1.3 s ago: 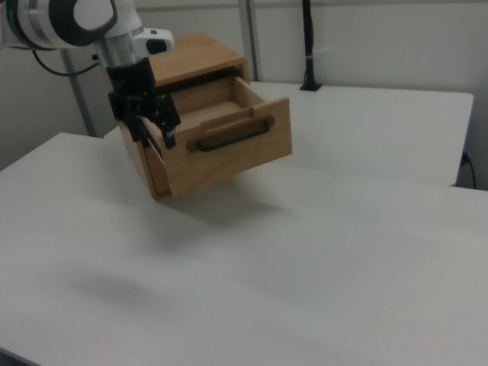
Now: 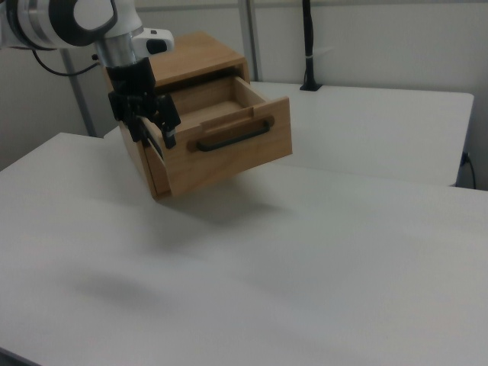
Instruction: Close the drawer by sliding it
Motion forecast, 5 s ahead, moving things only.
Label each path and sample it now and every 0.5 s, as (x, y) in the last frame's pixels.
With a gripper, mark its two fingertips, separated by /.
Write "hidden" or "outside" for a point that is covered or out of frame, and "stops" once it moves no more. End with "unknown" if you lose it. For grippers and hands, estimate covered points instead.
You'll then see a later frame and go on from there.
wooden drawer with black handle: (216, 133) (216, 133) (216, 133) (216, 133) (216, 133) (216, 133) (215, 132) (211, 129) (208, 126) (202, 118) (195, 109)
gripper: (171, 147)/(141, 141) (171, 147)/(141, 141) (171, 147)/(141, 141) (171, 147)/(141, 141) (197, 148)/(157, 147) (252, 153)/(213, 151) (259, 159)/(247, 157) (251, 147)/(251, 147) (242, 137)/(242, 137) (224, 124)/(224, 124) (205, 107)/(205, 107)

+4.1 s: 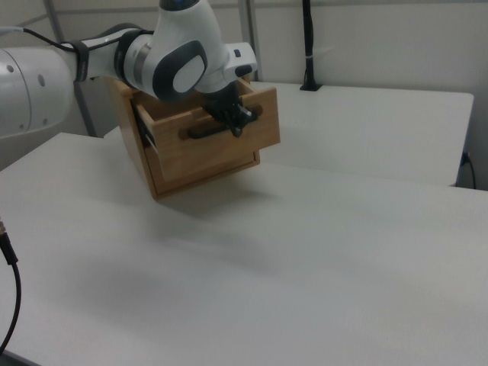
wooden drawer with black handle: (207, 125) (200, 116) (193, 107) (188, 101) stops
gripper: (239, 134)/(238, 134) (219, 121)/(219, 121) (201, 103)/(201, 103) (198, 100)/(198, 100) (198, 100)/(198, 100) (198, 100)/(198, 100) (200, 98)/(200, 98) (195, 106)/(195, 106) (170, 123)/(169, 123) (137, 141)/(137, 141) (161, 147)/(160, 147)

